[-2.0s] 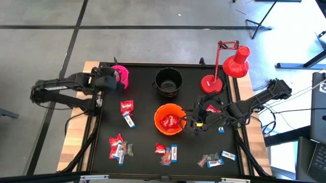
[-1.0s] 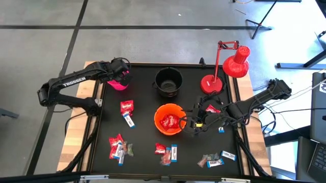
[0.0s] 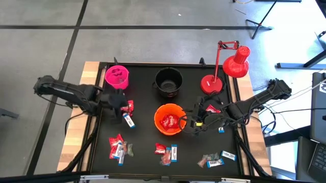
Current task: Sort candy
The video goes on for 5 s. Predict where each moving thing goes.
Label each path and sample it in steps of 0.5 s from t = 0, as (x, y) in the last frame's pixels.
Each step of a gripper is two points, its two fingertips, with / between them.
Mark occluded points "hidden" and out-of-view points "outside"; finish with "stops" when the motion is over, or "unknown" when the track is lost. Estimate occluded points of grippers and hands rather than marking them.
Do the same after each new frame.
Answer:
blue and white candy bar: (129, 120) (129, 120) hidden hidden hidden (147, 112) (158, 107) (163, 87) (165, 75) (168, 87) (168, 86)
left gripper: (124, 106)/(120, 114) (128, 113)/(123, 120) (132, 118)/(125, 124) (132, 120)/(127, 124) (135, 118)/(133, 120) (145, 111)/(144, 113) (156, 106)/(156, 109) (163, 87)/(163, 89) (165, 69)/(166, 73) (159, 72)/(160, 79) (140, 78)/(140, 87)
right gripper: (181, 110)/(180, 118) (181, 110)/(180, 118) (181, 110)/(180, 118) (181, 109)/(180, 118) (181, 109)/(180, 118) (180, 111)/(179, 119) (178, 114)/(177, 122) (181, 117)/(178, 125) (182, 113)/(179, 121) (182, 110)/(178, 118) (182, 110)/(178, 118)

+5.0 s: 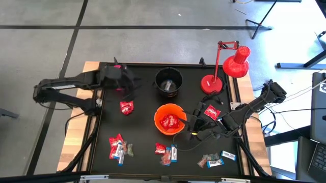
red candy packet: (127, 106) (127, 106) (128, 106) (128, 107) (134, 107) (148, 111) (158, 114) (166, 117) (172, 119) stops
left gripper: (140, 78)/(140, 87) (129, 101)/(128, 111) (129, 103)/(128, 110) (129, 105)/(128, 109) (135, 106)/(135, 108) (149, 110)/(148, 112) (156, 110)/(156, 113) (159, 107)/(159, 112) (156, 103)/(156, 110) (138, 101)/(136, 108) (131, 103)/(130, 111)
right gripper: (182, 110)/(178, 118) (181, 112)/(178, 120) (181, 112)/(178, 120) (181, 112)/(178, 120) (181, 112)/(178, 120) (181, 112)/(178, 120) (184, 113)/(180, 121) (187, 115)/(184, 123) (191, 116)/(187, 125) stops

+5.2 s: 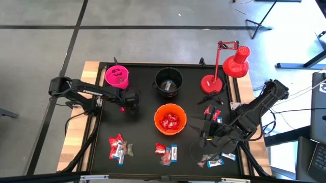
red candy packet: (126, 107) (128, 108) (130, 110) (131, 110) (132, 111) (132, 111) (133, 111) (135, 111) (138, 111) (142, 111) (158, 119)
left gripper: (130, 104)/(129, 112) (132, 105)/(130, 113) (133, 106)/(131, 114) (134, 106)/(131, 114) (135, 107)/(132, 114) (135, 108)/(132, 114) (135, 110)/(133, 114) (137, 110)/(135, 113) (139, 110)/(138, 113) (142, 110)/(141, 112) (157, 118)/(157, 120)

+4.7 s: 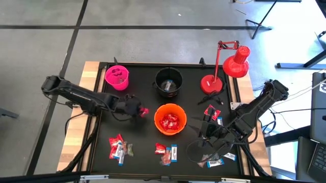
red candy packet: (143, 111) (162, 117) (169, 117) (171, 120) stops
red candy packet: (212, 112) (212, 112) (212, 112) (212, 112) (212, 112) (211, 112) (209, 111) (207, 109) (200, 106) (189, 109) (179, 113)
left gripper: (143, 110)/(142, 112) (162, 116)/(161, 118) (169, 113)/(168, 118) (166, 111)/(164, 119) (147, 102)/(146, 111) (136, 100)/(135, 109) (138, 103)/(138, 113) stops
right gripper: (191, 117)/(187, 125) (192, 115)/(188, 123) (194, 115)/(191, 123) (200, 113)/(197, 122) (209, 108)/(206, 117) (209, 107)/(207, 117) (209, 108)/(207, 115) (207, 108)/(207, 111) (201, 105)/(201, 108) (190, 109)/(190, 112) (184, 112)/(183, 116)

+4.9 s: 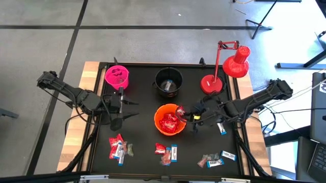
red candy packet: (180, 112) (174, 118) (170, 122) stops
blue and white candy bar: (221, 127) (221, 127) (221, 127) hidden hidden hidden hidden (198, 112) (187, 99) (179, 76) (172, 85)
left gripper: (140, 104)/(140, 114) (140, 104)/(140, 114) (140, 104)/(140, 114) (140, 104)/(140, 113) (140, 104)/(140, 113) (140, 104)/(140, 113) (140, 103)/(140, 112) (141, 101)/(141, 110) (145, 104)/(146, 112) stops
right gripper: (181, 111)/(181, 114) (192, 114)/(192, 120) (206, 118)/(206, 126) (217, 122)/(217, 130) (217, 123)/(217, 129) (217, 125)/(217, 128) (211, 121)/(211, 123) (201, 113)/(200, 116) (187, 100)/(187, 103) (179, 79)/(179, 82) (175, 77)/(174, 84)

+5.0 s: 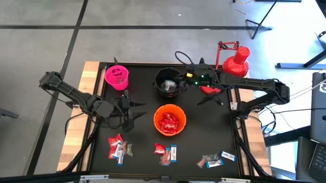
blue and white candy bar: (214, 163) (214, 163) (214, 163) (214, 163) (214, 163) (214, 163) (214, 162) (202, 151) (177, 121) (172, 99) (174, 76)
right gripper: (175, 77)/(174, 84) (184, 93)/(184, 101) (200, 123)/(199, 132) (210, 148)/(209, 157) (213, 157)/(212, 166) (214, 160)/(213, 165) (214, 161)/(213, 164) (204, 151)/(203, 155) (180, 122)/(179, 125) (174, 100)/(173, 103) (175, 76)/(174, 78)

